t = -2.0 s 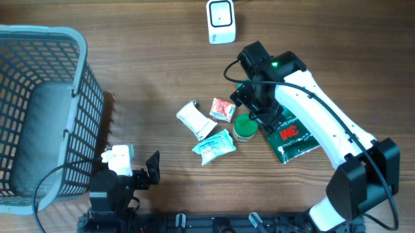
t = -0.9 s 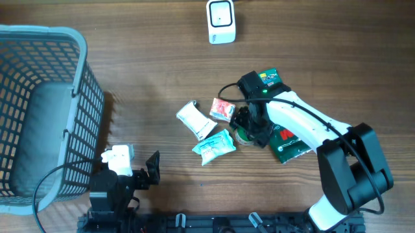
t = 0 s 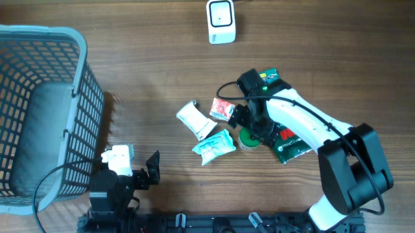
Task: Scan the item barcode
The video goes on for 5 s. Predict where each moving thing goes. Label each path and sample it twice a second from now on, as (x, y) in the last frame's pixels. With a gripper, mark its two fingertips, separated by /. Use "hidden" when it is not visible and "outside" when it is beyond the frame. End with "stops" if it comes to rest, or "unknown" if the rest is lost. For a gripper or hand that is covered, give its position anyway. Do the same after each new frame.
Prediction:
small jar with green lid: (249, 138) (248, 136) (252, 151) (237, 161) (232, 151) hidden hidden hidden hidden hidden hidden
robot's right gripper: (236, 127)/(262, 142) (240, 130)/(257, 141) (241, 150)/(261, 155) (221, 162)/(240, 167) (217, 153)/(234, 156) (212, 44)/(233, 41) (202, 7)/(222, 3) (212, 3)/outside (301, 6)/(323, 7) (405, 70)/outside (413, 79)/outside

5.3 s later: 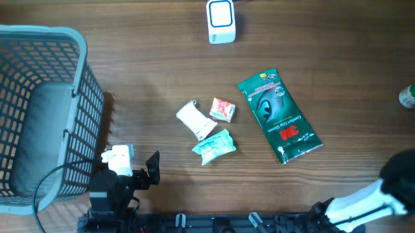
green 3M gloves package: (279, 116) (279, 116) (279, 117) (262, 122) (230, 114) (199, 92) (196, 104) (197, 114) (213, 116) (219, 116) (209, 116)
small red packet: (222, 110) (222, 110) (222, 110) (218, 114) (214, 118) (215, 118) (215, 119) (220, 120) (243, 121) (257, 122) (257, 122)
teal wipes packet: (214, 147) (214, 147) (214, 147) (214, 147) (214, 147) (214, 147) (216, 147) (219, 147) (231, 149) (239, 150) (241, 151)
robot's right gripper: outside (252, 85)/(282, 79) (252, 119)/(278, 107) (260, 128)/(261, 128) (223, 119)/(224, 119) (183, 93)/(183, 92) (171, 105)/(171, 105) (198, 114)/(199, 114) (203, 115)/(223, 113) (224, 99)/(224, 99) (204, 102)/(222, 101)

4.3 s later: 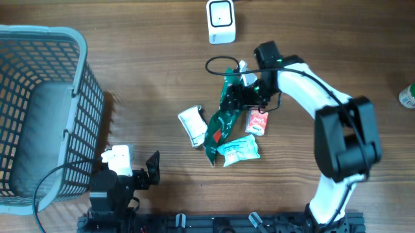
green 3M gloves package: (223, 116) (213, 116) (207, 116) (207, 116) (207, 116) (207, 116) (207, 116) (235, 125) (248, 127) stops
white packet: (194, 126) (193, 127) (193, 127) (193, 127) (193, 127) (193, 127) (193, 127) hidden hidden (229, 129) (229, 131)
small red packet: (257, 122) (257, 122) (257, 123) (259, 123) (260, 124) (260, 125) (261, 124) (272, 126) (282, 129) stops
teal wipes packet: (239, 150) (240, 151) (241, 151) (241, 151) (241, 151) (241, 151) (241, 151) (252, 160) (266, 163) stops
robot's right gripper: (223, 106)/(237, 106) (211, 99)/(217, 97) (210, 106)/(233, 111) (210, 112)/(229, 121) (218, 73)/(240, 82) (177, 91)/(187, 95) (159, 120)/(171, 122) (195, 125)/(204, 126) (199, 111)/(221, 117) (229, 96)/(247, 107) (234, 116)/(251, 125)

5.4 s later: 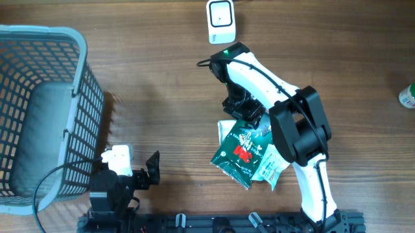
green 3M gloves package: (252, 140) (256, 147) (247, 136) (208, 114) (171, 112) (180, 117) (209, 103) (243, 57) (250, 19) (255, 26) (257, 23)
white packet: (231, 138) (231, 145) stops
teal wipes packet: (272, 167) (278, 173) stops
robot's right gripper: (241, 120)/(257, 128) (248, 133)/(255, 137) (245, 117)/(245, 117) (193, 93)/(194, 93) (181, 114)/(181, 114) (180, 111)/(180, 111) (216, 100)/(216, 100) (251, 58)/(251, 58) (246, 25)/(246, 24) (242, 24)/(242, 24) (241, 31)/(241, 31)

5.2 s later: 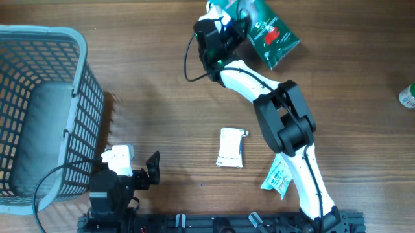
green 3M gloves package: (257, 21) (340, 32) (378, 57) (371, 63) stops
robot's right gripper: (249, 17)/(250, 17) (330, 20)/(330, 20) (369, 52)/(377, 49) (392, 25)/outside outside (225, 26)/(252, 17) (199, 112)/(232, 103) (205, 137)/(238, 136) (209, 143)/(240, 146) (213, 141)/(244, 144) (216, 145)/(245, 148)

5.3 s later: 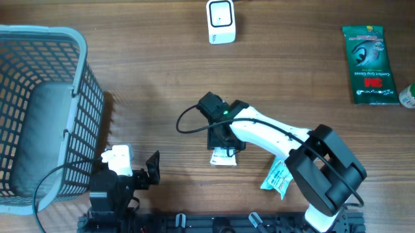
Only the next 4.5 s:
white packet: (224, 146) (217, 143) (213, 131) (212, 117) (224, 78) hidden hidden hidden hidden (358, 70)
robot's right gripper: (213, 144)/(232, 144) (201, 146)/(216, 143) (204, 131)/(217, 132) (197, 115)/(207, 110) (219, 58)/(237, 50) (231, 9)/(248, 0) outside (221, 2)/outside (327, 45)/(340, 36) (334, 56)/(365, 63)

